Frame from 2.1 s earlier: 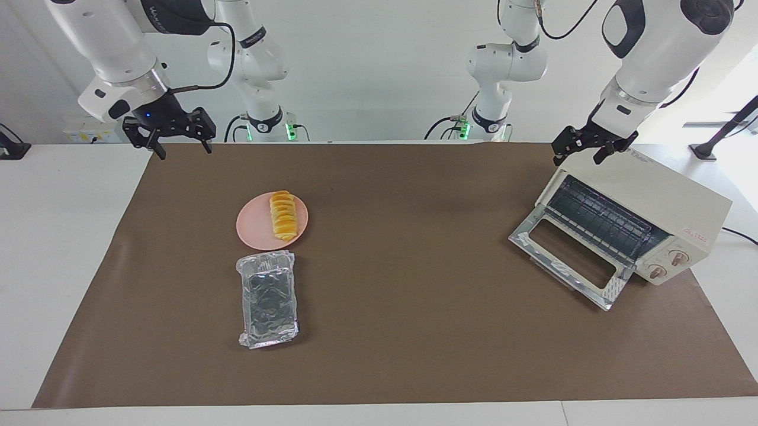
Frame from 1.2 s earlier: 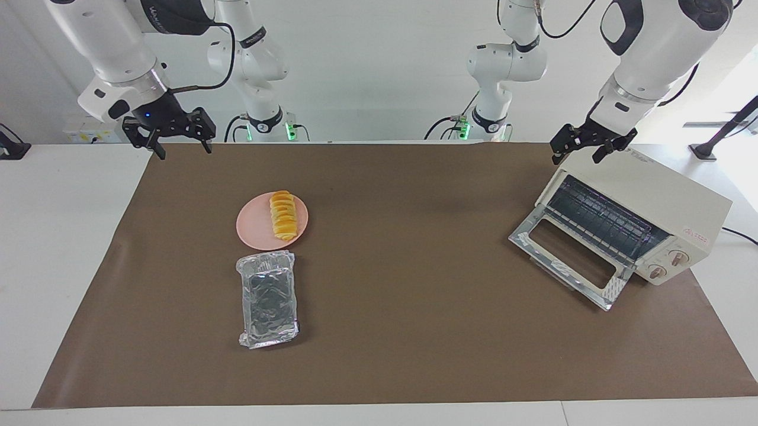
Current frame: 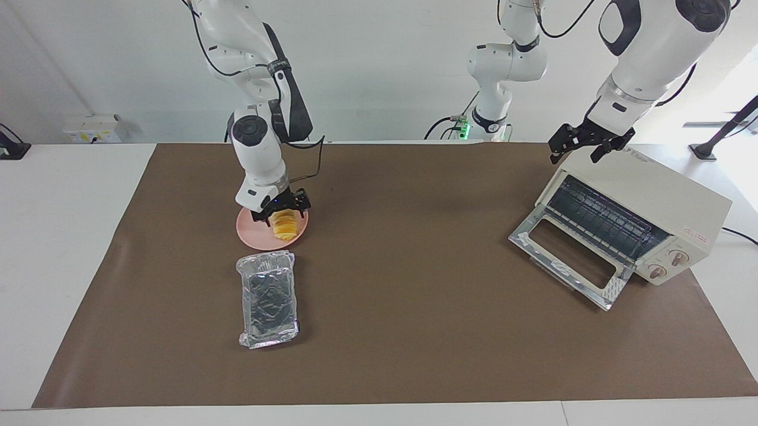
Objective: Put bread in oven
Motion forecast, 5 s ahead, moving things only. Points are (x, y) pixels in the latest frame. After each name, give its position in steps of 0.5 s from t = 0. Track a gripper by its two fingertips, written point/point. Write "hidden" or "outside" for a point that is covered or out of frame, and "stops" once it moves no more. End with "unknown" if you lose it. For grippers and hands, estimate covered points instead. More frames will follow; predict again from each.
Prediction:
yellow ridged bread loaf: (283, 215) (284, 216) (285, 217) (274, 214) (264, 253) (272, 293) stops
robot's right gripper: (270, 225)/(301, 217) (271, 228)/(300, 220) (279, 231)/(290, 228) (269, 227)/(274, 225) (258, 264)/(264, 263) (266, 308)/(272, 306) (265, 316)/(279, 312) (237, 303)/(274, 293) (223, 316)/(259, 303) (234, 315)/(250, 308) (244, 312)/(245, 312)

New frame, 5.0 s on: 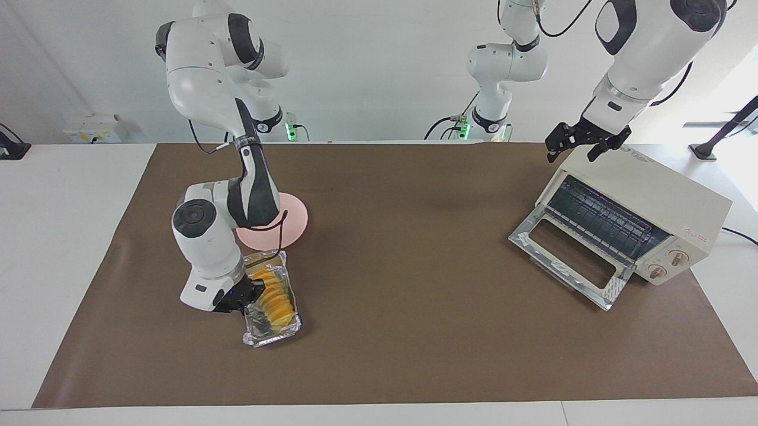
yellow ridged bread loaf: (274, 297) (280, 286) (363, 231) (423, 231) stops
aluminium foil tray: (269, 298) (277, 285) (362, 230) (422, 228) stops
robot's left gripper: (553, 160)/(590, 158) (552, 159)/(589, 158) (552, 159)/(590, 158) (553, 161)/(590, 159) (553, 161)/(590, 159) (552, 161)/(589, 159) (505, 179)/(541, 177) (401, 219)/(435, 216) (380, 228)/(409, 226) (384, 230)/(399, 229) (393, 232)/(393, 232)
robot's right gripper: (244, 312)/(244, 312) (261, 277)/(261, 277) (360, 230)/(361, 230) (399, 237)/(399, 237) (392, 239)/(401, 238) (339, 233)/(374, 232) (246, 230)/(285, 222) (195, 190)/(237, 182) (187, 159)/(230, 153) stops

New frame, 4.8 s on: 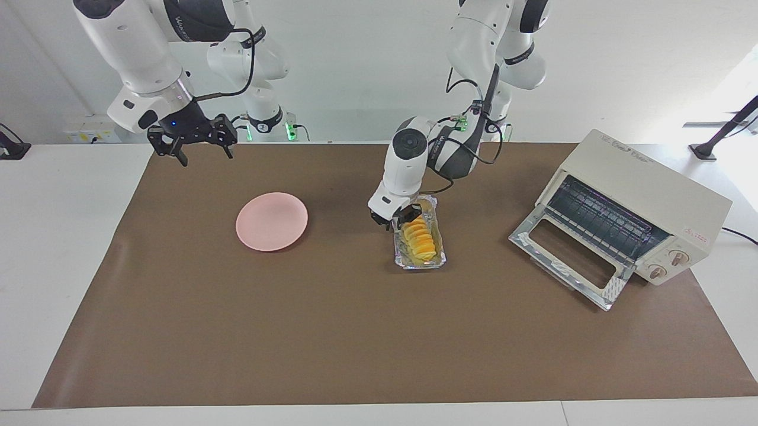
yellow ridged bread loaf: (418, 235) (420, 234) (455, 240) (536, 234) (595, 229) (605, 224) stops
aluminium foil tray: (416, 232) (419, 232) (455, 238) (537, 233) (598, 229) (608, 224) stops
robot's left gripper: (387, 231)/(396, 231) (398, 232)/(399, 232) (494, 248)/(495, 248) (548, 245)/(548, 244) (577, 238)/(577, 238) (585, 233)/(585, 232) (581, 233)/(581, 232) (584, 230)/(584, 229) (579, 238)/(593, 222) (592, 237)/(614, 215) (590, 193)/(619, 178)

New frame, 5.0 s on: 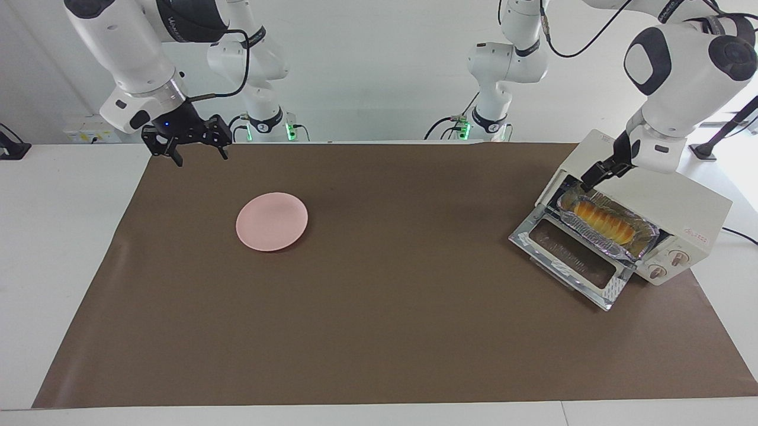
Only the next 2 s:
robot's left gripper: (587, 189)/(618, 175) (560, 162)/(595, 154) (563, 158)/(599, 152) (552, 157)/(590, 154) (552, 159)/(589, 156)

